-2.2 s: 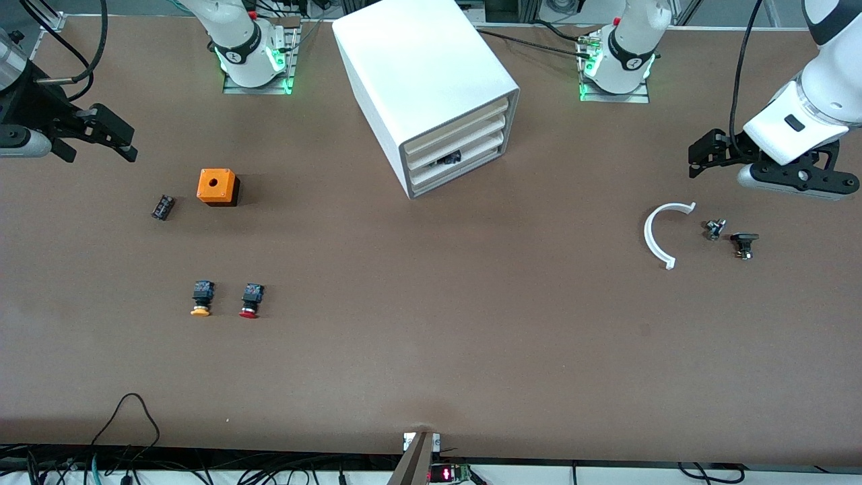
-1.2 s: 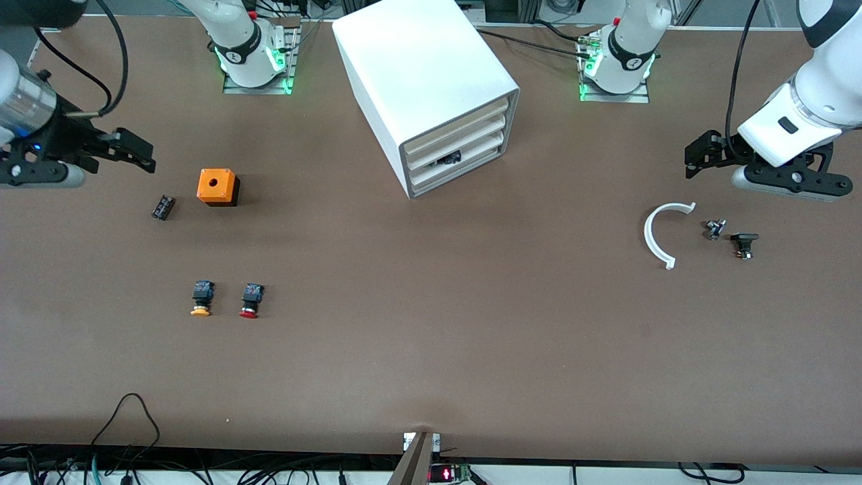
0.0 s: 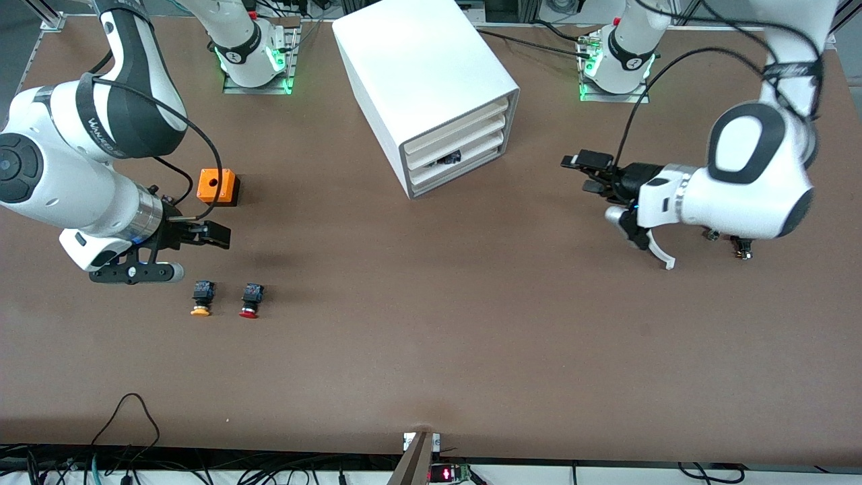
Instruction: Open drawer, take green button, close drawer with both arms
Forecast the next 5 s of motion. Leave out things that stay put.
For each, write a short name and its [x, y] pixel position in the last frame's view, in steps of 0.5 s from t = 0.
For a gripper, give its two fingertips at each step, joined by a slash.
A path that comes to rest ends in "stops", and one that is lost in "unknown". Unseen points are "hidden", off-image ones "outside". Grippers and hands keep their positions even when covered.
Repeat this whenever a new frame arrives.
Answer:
white drawer: [440, 135] [440, 135] [440, 135] [440, 135] [440, 135] [442, 137] [457, 159] [471, 180] stops
green button: [447, 159] [447, 159] [447, 159] [447, 159] [447, 159] [449, 161] [463, 185] [476, 209] [475, 216] stops
robot's left gripper: [561, 162]/[580, 185] [528, 170]/[529, 191] [494, 163]/[495, 176] [486, 151]/[487, 164] [475, 142]/[476, 153] [475, 148]/[475, 150] [496, 182]/[496, 184] [505, 199]/[506, 201] [511, 206]/[515, 217] [536, 209]/[544, 219] [573, 211]/[597, 217]
robot's right gripper: [180, 245]/[226, 245] [219, 242]/[264, 246] [247, 243]/[292, 251] [280, 238]/[323, 251] [317, 227]/[358, 245] [349, 223]/[386, 247] [393, 211]/[424, 241] [435, 198]/[460, 229] [464, 195]/[485, 226] [474, 200]/[492, 230] [477, 203]/[492, 229]

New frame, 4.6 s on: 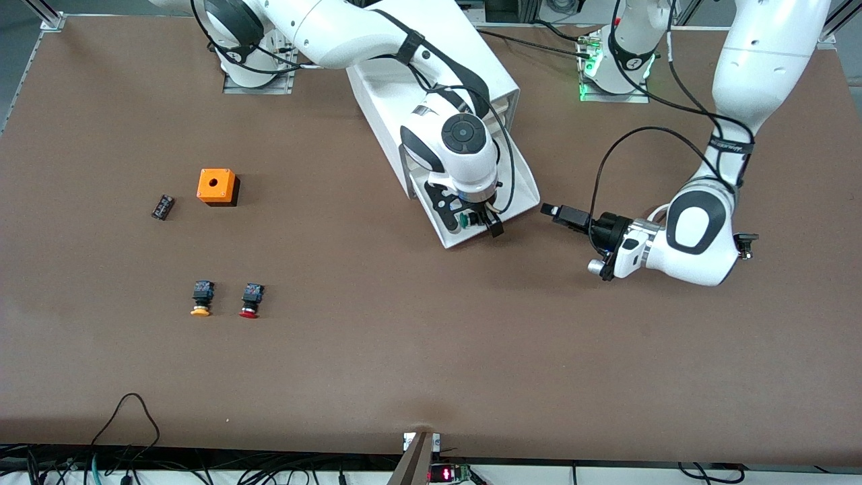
white drawer: [473, 186] [473, 186] [473, 186] [473, 186] [473, 186] [473, 186] [473, 186] [470, 183] [462, 170] [451, 150] [443, 139]
green button: [475, 216] [475, 219] [471, 222] [444, 236] [382, 265] [312, 292] [290, 307] [298, 306] [304, 301] stops
robot's left gripper: [541, 208]/[552, 217] [579, 214]/[606, 219] [617, 233]/[653, 238] [653, 262]/[698, 268] [612, 273]/[654, 265] [536, 274]/[571, 259] [500, 256]/[533, 242] [490, 238]/[523, 226] [473, 220]/[506, 208] [459, 199]/[491, 187] [449, 185]/[481, 174]
robot's right gripper: [475, 201]/[492, 230] [478, 206]/[491, 228] [478, 211]/[486, 224] [461, 223]/[470, 237] [391, 244]/[407, 253] [301, 277]/[319, 280] [279, 294]/[295, 294] [294, 293]/[310, 293] [296, 292]/[311, 292] [271, 303]/[306, 303] [208, 305]/[247, 306]

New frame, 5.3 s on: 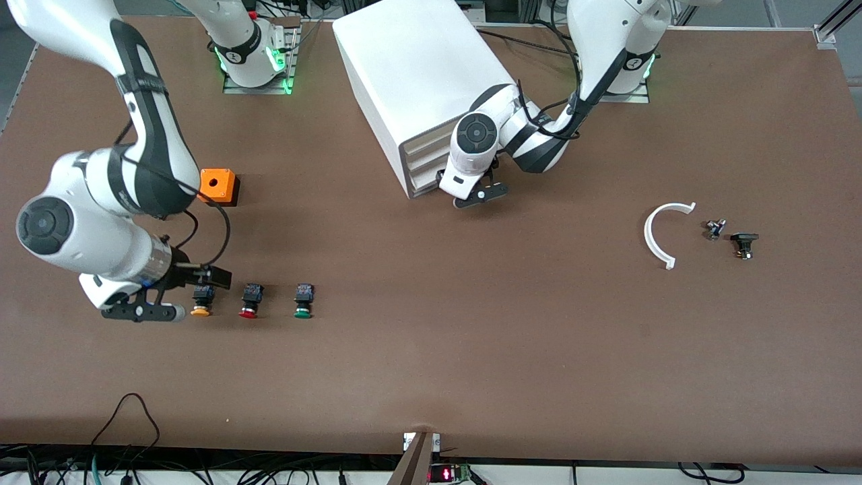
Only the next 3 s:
robot's left gripper: [448, 181]/[480, 171] [444, 174]/[476, 164] [450, 188]/[483, 179] [502, 224]/[541, 221] [566, 241]/[609, 245] [658, 217]/[709, 224] [704, 183]/[757, 190]
robot's right gripper: [185, 282]/[226, 284] [152, 230]/[198, 232] [112, 179]/[163, 185] [111, 177]/[162, 183] [105, 174]/[158, 179] [91, 162]/[146, 166] [82, 165]/[139, 166]

